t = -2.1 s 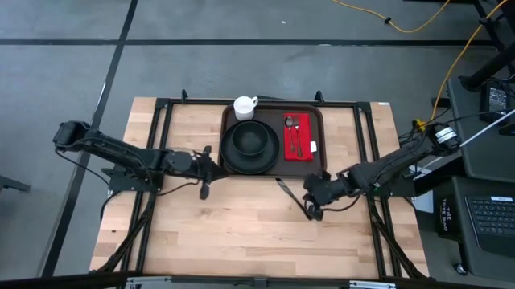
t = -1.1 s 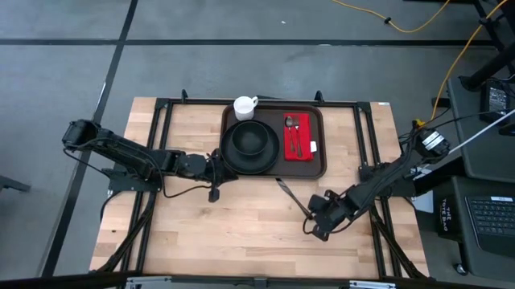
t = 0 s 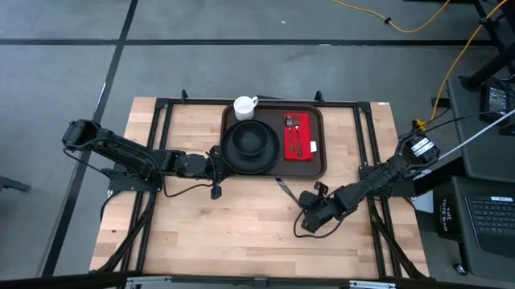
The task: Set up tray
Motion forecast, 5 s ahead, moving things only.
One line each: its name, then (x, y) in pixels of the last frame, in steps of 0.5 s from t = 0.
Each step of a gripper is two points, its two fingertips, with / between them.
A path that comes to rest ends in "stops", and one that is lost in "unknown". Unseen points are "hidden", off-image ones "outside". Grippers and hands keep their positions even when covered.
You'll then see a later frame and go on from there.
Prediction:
metal table knife: (294, 199) (292, 198) (291, 204) (292, 206) (295, 210) stops
robot's left gripper: (239, 173)/(239, 173) (239, 173)/(239, 174) (239, 173)/(239, 174) (239, 173)/(239, 174) (239, 173)/(239, 173) (239, 173)/(239, 173) (243, 178)/(243, 179) (259, 194)/(259, 194) (264, 199)/(264, 199) stops
robot's right gripper: (302, 208)/(302, 208) (302, 210)/(302, 210) (299, 219)/(299, 219) (302, 225)/(302, 225) (308, 229)/(308, 229) (306, 229)/(306, 229) (316, 229)/(316, 229) (313, 230)/(313, 230) (319, 236)/(319, 236) stops

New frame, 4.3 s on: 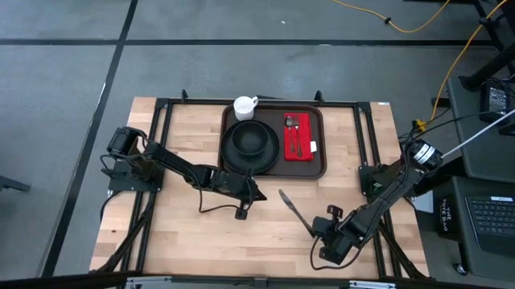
robot's left gripper: (267, 199)/(267, 199) (267, 199)/(267, 199) (267, 199)/(267, 199) (267, 199)/(267, 199) (272, 197)/(271, 204) (279, 206)/(277, 215) (279, 206)/(277, 215) (279, 204)/(277, 213) (277, 204)/(275, 214) stops

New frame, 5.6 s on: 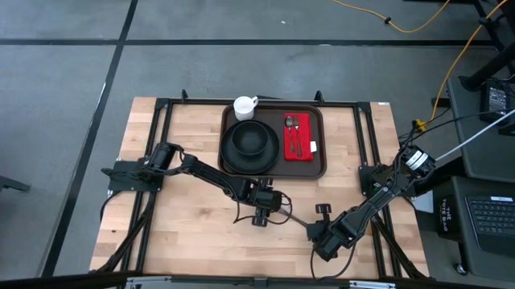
metal table knife: (291, 216) (291, 216) (291, 216) (291, 217) (291, 217) (292, 216) (294, 215) (291, 211) (291, 206) (291, 200) (290, 195)
robot's left gripper: (273, 199)/(272, 209) (272, 201)/(271, 210) (272, 202)/(271, 210) (272, 204)/(271, 208) (271, 205)/(270, 209) (271, 205)/(270, 209) (272, 206)/(271, 209) (270, 202)/(269, 205) (269, 198)/(268, 202) (268, 192)/(267, 195) (267, 191)/(266, 194)
robot's right gripper: (316, 230)/(316, 230) (316, 230)/(316, 230) (316, 230)/(316, 230) (316, 230)/(316, 230) (316, 231)/(316, 230) (312, 234)/(312, 233) (314, 233)/(314, 232) (311, 230)/(312, 229) (305, 220)/(305, 219) (298, 214)/(298, 213) (296, 214)/(297, 207)

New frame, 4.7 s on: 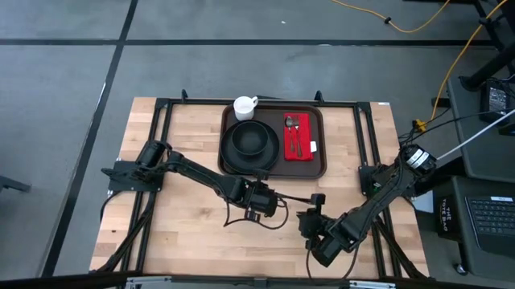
robot's right gripper: (298, 215)/(298, 213) (295, 211)/(296, 204) (291, 202)/(293, 194) (293, 198)/(294, 191) (292, 198)/(293, 191) (288, 196)/(289, 189) (286, 198)/(287, 191) stops

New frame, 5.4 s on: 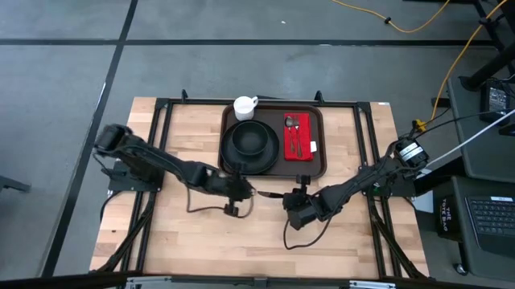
metal table knife: (282, 196) (281, 191) (285, 177) (293, 160) (295, 155) (296, 150) (298, 145) (301, 138) (304, 131) (306, 134) (307, 136)
robot's left gripper: (254, 187)/(253, 191) (246, 179)/(246, 181) (246, 176)/(246, 178) (246, 176)/(246, 178) (246, 174)/(245, 176) (242, 172)/(242, 172) (223, 159)/(223, 159) stops
robot's right gripper: (287, 198)/(287, 196) (284, 195)/(284, 192) (285, 180)/(286, 177) (291, 160)/(292, 157) (293, 150)/(295, 148) (293, 151)/(295, 149) (294, 143)/(296, 142) (299, 131)/(301, 131) (305, 131)/(307, 131) stops

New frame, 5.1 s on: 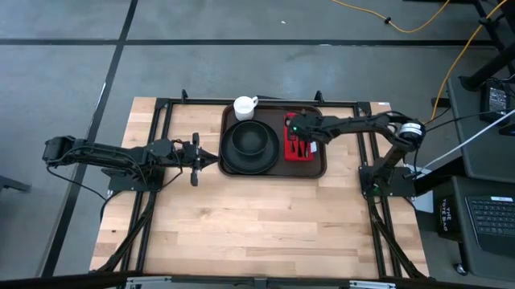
robot's left gripper: (221, 159)/(221, 159) (221, 159)/(221, 159) (221, 159)/(221, 159) (221, 159)/(221, 159) (221, 159)/(221, 159) (220, 158)/(220, 158) (212, 159)/(212, 159) (206, 153)/(206, 153) (204, 148)/(204, 148) stops
robot's right gripper: (303, 134)/(305, 134) (303, 134)/(305, 135) (303, 134)/(306, 134) (303, 134)/(306, 134) (305, 131)/(309, 131) (309, 128)/(310, 128) (304, 137)/(305, 137) (311, 140)/(311, 139) (313, 143)/(313, 143) (318, 157)/(318, 157) (324, 174)/(324, 173)

